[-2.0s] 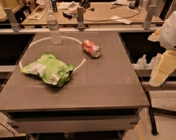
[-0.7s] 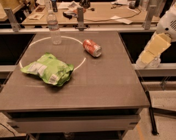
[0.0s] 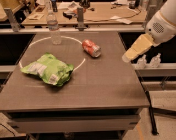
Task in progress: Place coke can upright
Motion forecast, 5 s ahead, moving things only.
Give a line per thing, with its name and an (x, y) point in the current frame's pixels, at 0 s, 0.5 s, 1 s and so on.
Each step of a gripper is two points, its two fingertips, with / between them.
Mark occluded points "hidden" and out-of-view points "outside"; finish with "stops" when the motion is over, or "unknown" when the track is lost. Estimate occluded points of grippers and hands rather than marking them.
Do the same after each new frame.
robot gripper: (125, 59)/(155, 44) (121, 59)/(150, 44) (117, 58)/(147, 43) (108, 53)/(138, 39) (98, 50)/(128, 36) (92, 47)/(122, 36) (89, 46)/(119, 37) (88, 46)/(116, 36) (86, 45)/(115, 36) (82, 45)/(109, 36) (76, 46)/(102, 36)

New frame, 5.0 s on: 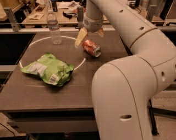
red coke can: (92, 48) (92, 48) (92, 48) (92, 48) (92, 48) (94, 42) (97, 34) (99, 34) (99, 35) (95, 38) (91, 40)
robot gripper: (76, 46)/(102, 36) (75, 48)/(100, 38) (76, 49)/(101, 40) (81, 50)/(97, 42) (83, 51)/(96, 43) (83, 43)/(97, 35) (86, 33)/(99, 26) (88, 35)/(98, 28) (88, 35)/(98, 28) (86, 38)/(94, 30) (83, 40)/(91, 32)

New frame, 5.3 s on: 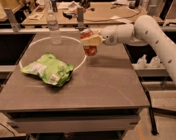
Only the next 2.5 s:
red coke can: (89, 42) (88, 46) (87, 50) (86, 50) (86, 49) (87, 49)
robot gripper: (82, 42)/(88, 34) (81, 46)/(88, 38) (80, 49)/(87, 41) (79, 49)/(86, 41) (78, 49)/(86, 41) (77, 52)/(87, 37)

